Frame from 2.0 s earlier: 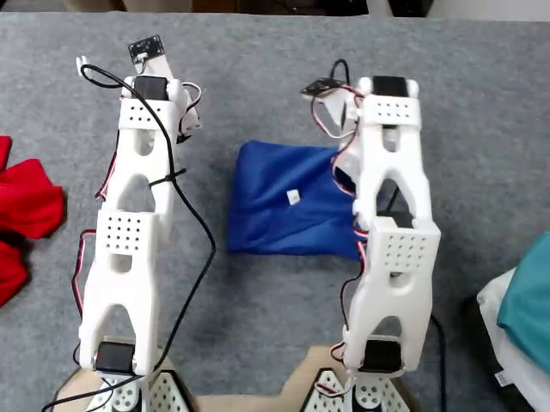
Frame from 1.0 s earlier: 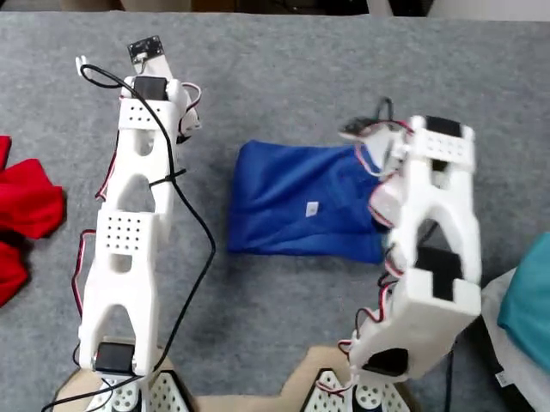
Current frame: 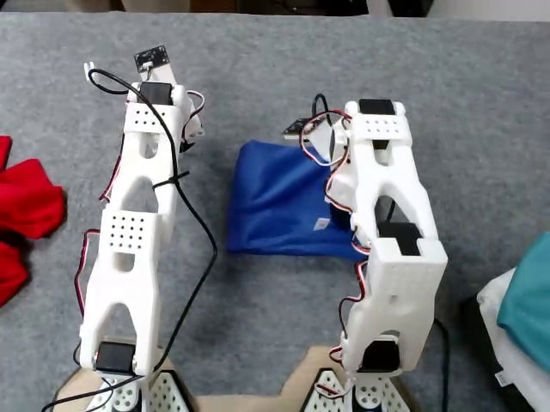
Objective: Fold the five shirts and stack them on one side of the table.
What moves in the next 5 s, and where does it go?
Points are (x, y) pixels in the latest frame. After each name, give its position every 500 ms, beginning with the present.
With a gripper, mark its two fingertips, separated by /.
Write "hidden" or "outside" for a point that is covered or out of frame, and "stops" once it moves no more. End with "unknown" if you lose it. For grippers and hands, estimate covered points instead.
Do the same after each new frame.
left gripper: (174, 156)/(182, 152) (174, 156)/(182, 152) (192, 149)/(201, 145) (239, 157)/(247, 154) (263, 179)/(272, 178) (254, 177)/(262, 175) (246, 165)/(253, 163) (246, 164)/(254, 162) (246, 162)/(254, 161) (245, 161)/(253, 159) (236, 160)/(245, 157)
right gripper: (339, 226)/(348, 229) (348, 239)/(357, 242) (370, 215)/(379, 219) (378, 187)/(388, 191) (357, 208)/(367, 211) (356, 246)/(365, 250) (382, 183)/(391, 187) (372, 178)/(381, 182) (363, 173)/(372, 177) (355, 167)/(364, 170) (354, 154)/(364, 157)

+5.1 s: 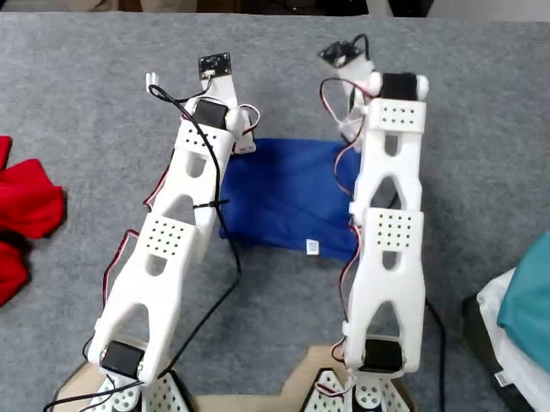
blue shirt: (298, 197) (297, 197) (297, 197) (297, 197) (297, 197) (298, 195) (299, 193) (371, 208) (461, 229) (535, 253) (548, 294)
left gripper: (235, 160)/(243, 156) (193, 138)/(202, 135) (163, 129)/(171, 125) (165, 131)/(172, 127) (166, 132)/(174, 129) (167, 135)/(175, 132) (168, 138)/(176, 135) (170, 140)/(177, 136) stops
right gripper: (354, 151)/(363, 154) (356, 162)/(375, 168) (353, 212)/(373, 217) (336, 223)/(354, 209) (320, 233)/(336, 201) (316, 232)/(329, 203) (320, 223)/(331, 213) (389, 231)/(398, 226) (474, 243)/(482, 240) (542, 252)/(548, 251) outside

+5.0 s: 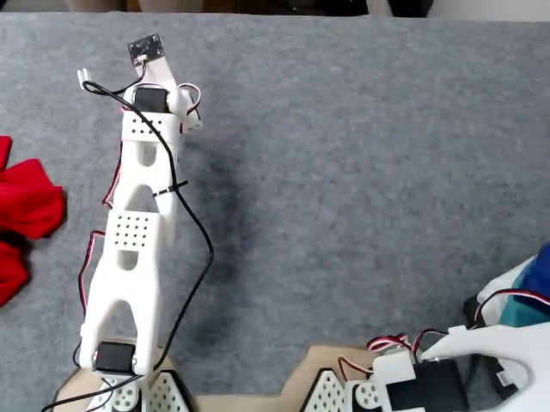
red shirt: (13, 216) (13, 216) (13, 216) (13, 216) (13, 216) (9, 218) (24, 188) (91, 167) (198, 192) (207, 187) (205, 186)
left gripper: (173, 142)/(180, 138) (173, 142)/(180, 138) (173, 142)/(180, 138) (122, 124)/(130, 120) outside outside outside (101, 131)/(109, 128) (189, 161)/(204, 157) (89, 172)/(122, 160) (43, 212)/(69, 205)
right gripper: outside outside outside (458, 260)/(473, 261) (410, 248)/(425, 247) (390, 242)/(404, 241) (388, 242)/(402, 241) (386, 247)/(400, 246) (378, 245)/(393, 244) (320, 231)/(335, 230) (259, 213)/(271, 211)

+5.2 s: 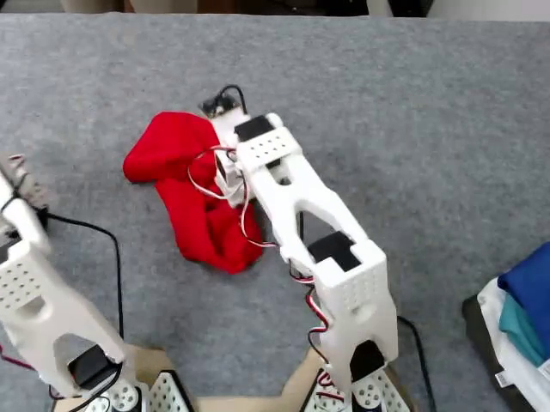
red shirt: (205, 186) (211, 181) (213, 180) (215, 179) (215, 179) (227, 171) (270, 155) (308, 148) stops
left gripper: (24, 228)/(47, 223) outside outside outside outside outside (76, 281)/(86, 276) (139, 247)/(150, 244) (215, 204)/(226, 202) (250, 196)/(260, 194) (260, 183)/(269, 181)
right gripper: (235, 206)/(245, 203) (232, 168)/(241, 167) (228, 170)/(242, 164) (199, 194)/(217, 182) (202, 189)/(211, 185) (245, 152)/(254, 150) (339, 127)/(348, 127) (414, 144)/(424, 147) (443, 155)/(455, 158) (437, 150)/(449, 153) (424, 146)/(436, 149)

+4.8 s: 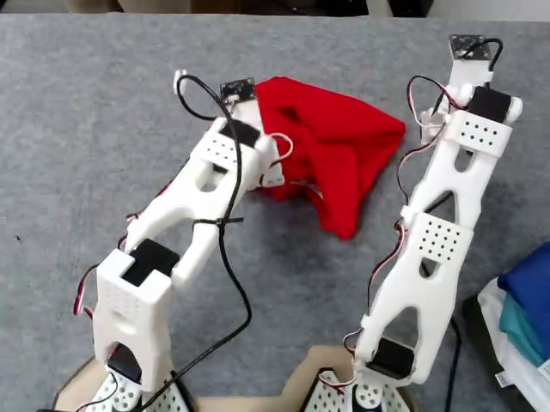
red shirt: (311, 148) (311, 148) (275, 161) (139, 176) (189, 136) (237, 122) (270, 194) (266, 206) (266, 206) (267, 203) (279, 189)
left gripper: (256, 185)/(266, 184) (266, 179)/(275, 177) (204, 186)/(212, 184) (38, 167)/(46, 163) (143, 134)/(153, 131) (233, 115)/(252, 111) (226, 143)/(279, 129) (103, 134)/(151, 111) (77, 163)/(116, 151) (82, 171)/(118, 159) (95, 168)/(130, 154)
right gripper: (424, 146)/(436, 149) (424, 146)/(436, 149) (422, 146)/(434, 149) (306, 130)/(319, 130) (358, 132)/(371, 134) (408, 137)/(420, 140) (422, 141)/(435, 144) (327, 128)/(342, 127) (227, 165)/(245, 157) (221, 176)/(230, 171) (325, 140)/(333, 140)

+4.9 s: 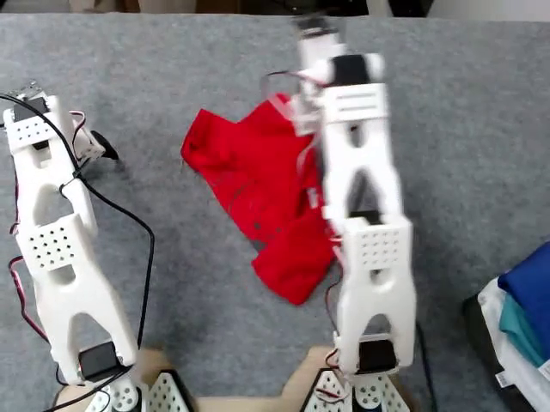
red shirt: (272, 191) (311, 183) (327, 175) (333, 171) (333, 170) (333, 170) stops
left gripper: (82, 171)/(118, 159) (144, 158)/(180, 137) (205, 147)/(236, 123) (244, 141)/(266, 121) (256, 144)/(268, 134) (256, 144)/(264, 138) (253, 140)/(260, 134) (247, 134)/(259, 124) (245, 132)/(262, 116) (248, 133)/(265, 117) (251, 132)/(263, 121)
right gripper: (304, 137)/(313, 136) (407, 151)/(416, 154) (421, 151)/(430, 154) (427, 151)/(436, 154) stops

